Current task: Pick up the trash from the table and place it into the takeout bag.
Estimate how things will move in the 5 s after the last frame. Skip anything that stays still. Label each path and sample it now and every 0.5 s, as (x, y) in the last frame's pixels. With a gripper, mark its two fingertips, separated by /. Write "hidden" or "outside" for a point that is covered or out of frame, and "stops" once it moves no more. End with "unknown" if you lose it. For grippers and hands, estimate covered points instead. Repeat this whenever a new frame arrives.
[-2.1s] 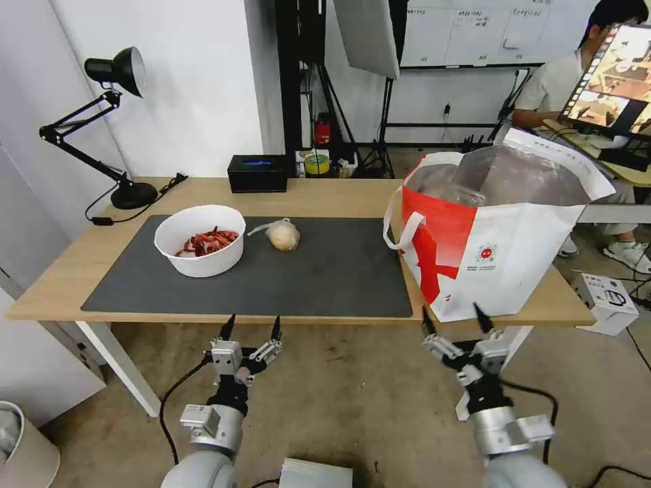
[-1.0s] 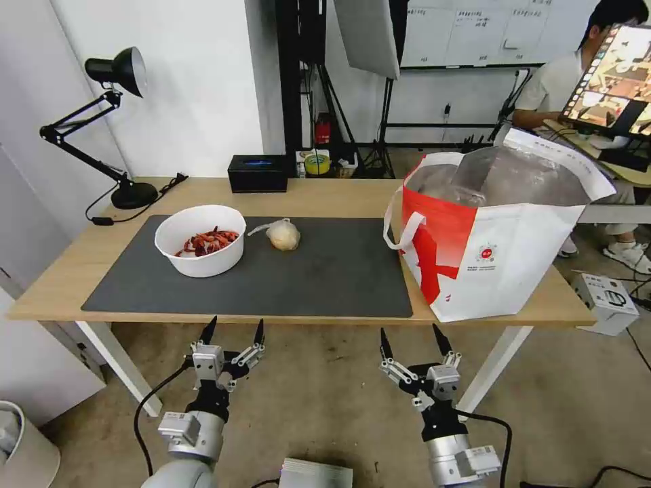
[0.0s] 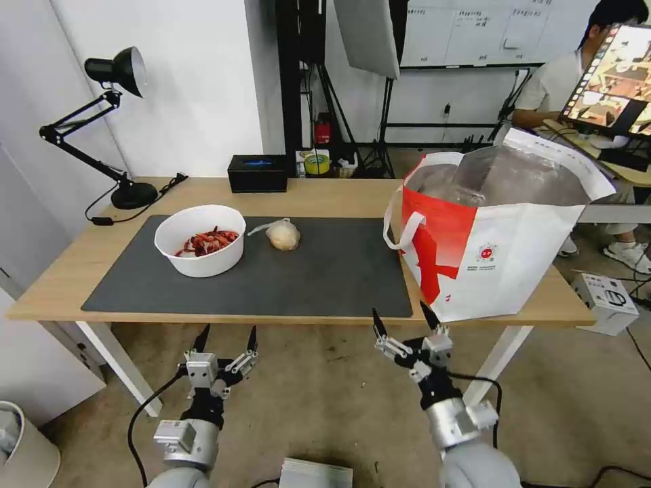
small tied plastic bag of food scraps: (283, 235) (283, 235) (283, 235) (283, 235) (283, 235) (283, 235) (283, 235) (283, 234) (285, 232) (296, 221) (327, 231)
robot's left gripper: (208, 328)/(256, 328) (186, 339)/(235, 337) (170, 344)/(221, 340) (168, 342)/(219, 337) (168, 346)/(218, 341) (166, 349)/(216, 344) (170, 352)/(220, 348) (169, 354)/(220, 349) (167, 351)/(217, 346) stops
robot's right gripper: (421, 307)/(375, 314) (391, 279)/(351, 288) (356, 241)/(319, 249) (330, 195)/(294, 204) (299, 193)/(266, 200) (295, 214)/(264, 223) (299, 225)/(269, 236) (292, 232)/(278, 237) (286, 236)/(284, 237) (300, 224)/(298, 225) (320, 230)/(318, 231)

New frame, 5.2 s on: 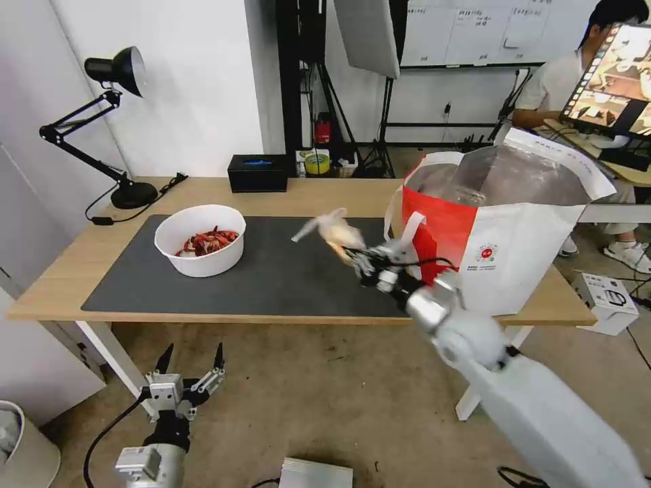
small tied plastic bag of food scraps: (340, 235) (384, 244) (463, 181) (507, 142) (528, 120) (520, 151) (502, 167) (495, 184) hidden hidden hidden
robot's left gripper: (171, 347)/(222, 345) (179, 346)/(229, 345) (173, 351)/(223, 350) (174, 348)/(225, 347) (174, 347)/(224, 345) (179, 347)/(229, 345) (180, 346)/(229, 345) (173, 344)/(222, 341) (170, 338)/(219, 335) (164, 333)/(214, 331) (170, 332)/(220, 331)
robot's right gripper: (345, 241)/(344, 242) (392, 248)/(391, 249) (468, 191)/(466, 191) (529, 128)/(527, 128) (539, 116)/(537, 116) (518, 162)/(517, 162) (503, 174)/(499, 173) (509, 174)/(481, 169) (520, 163)/(479, 154) (512, 131)/(464, 135) (485, 178)/(435, 189)

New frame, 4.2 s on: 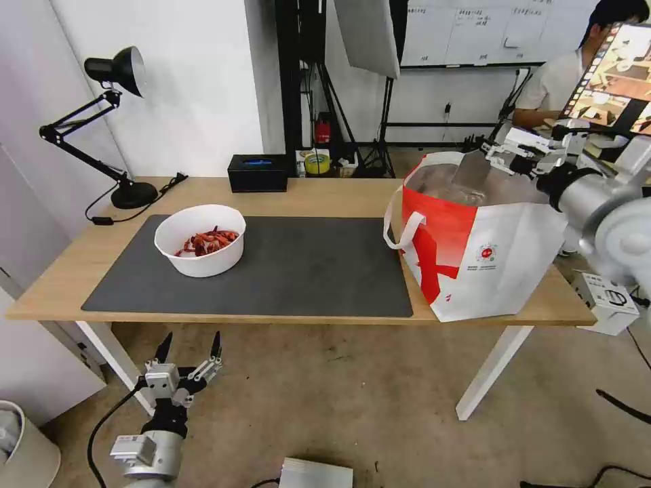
robot's left gripper: (170, 336)/(219, 334) (166, 334)/(216, 332) (172, 330)/(222, 329) (183, 325)/(232, 325) (183, 321)/(232, 321) (184, 320)/(233, 320) (176, 297)/(225, 300) (131, 249)/(179, 250) (144, 218)/(184, 214) (136, 212)/(175, 209) (150, 225)/(187, 223)
robot's right gripper: (521, 147)/(478, 140) (498, 135)/(447, 144) (480, 216)/(430, 227) (469, 286)/(420, 293) (461, 308)/(408, 314) (458, 315)/(405, 321) stops

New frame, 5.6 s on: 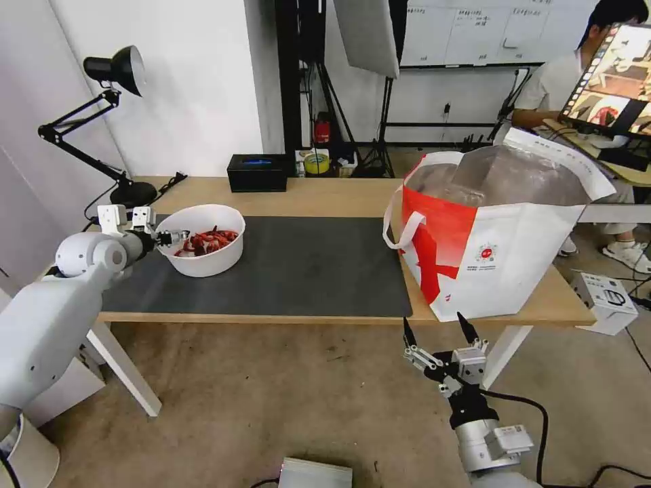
white bowl with crayfish shells: (200, 240) (208, 246) (215, 252) (223, 263) (243, 255) (296, 227) (342, 201) (408, 167) (478, 138) (510, 129) (507, 139)
robot's left gripper: (158, 231)/(188, 230) (173, 237)/(183, 237) (181, 242)/(181, 242) (190, 248)/(190, 248) (208, 235)/(208, 235) (255, 205)/(256, 205) (296, 177)/(297, 177) (368, 137)/(368, 137) (424, 103)/(424, 103) (462, 99)/(462, 99) (448, 133)/(448, 133)

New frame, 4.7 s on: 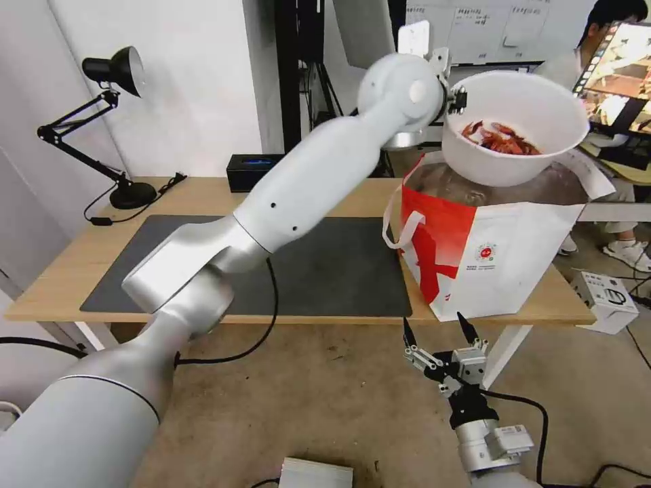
white bowl with crayfish shells: (513, 128) (503, 147) (493, 165) (486, 181) (487, 185) (486, 187) (483, 186) stops
robot's left gripper: (450, 110)/(450, 110) (448, 139)/(448, 139) (444, 147)/(446, 147) (432, 152)/(462, 153) (420, 151)/(470, 158) (425, 146)/(473, 159) (395, 114)/(444, 127) (299, 123)/(345, 138) (213, 185)/(262, 195) (202, 226)/(252, 231) (207, 277)/(258, 282)

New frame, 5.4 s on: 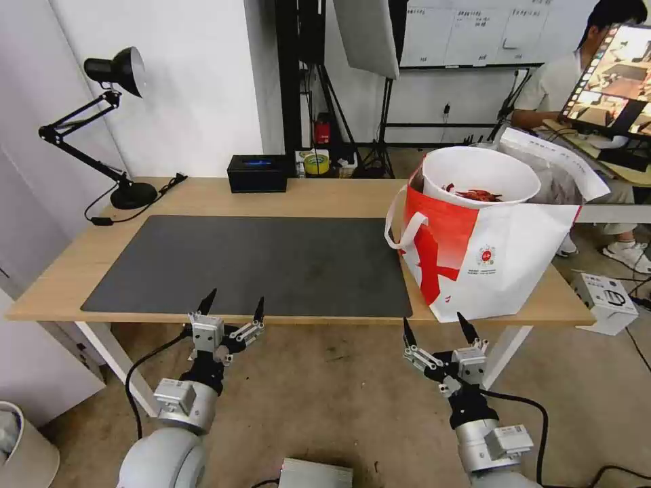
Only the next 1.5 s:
robot's left gripper: (213, 294)/(262, 300) (207, 302)/(256, 309) (197, 305)/(248, 312) (200, 306)/(250, 314)

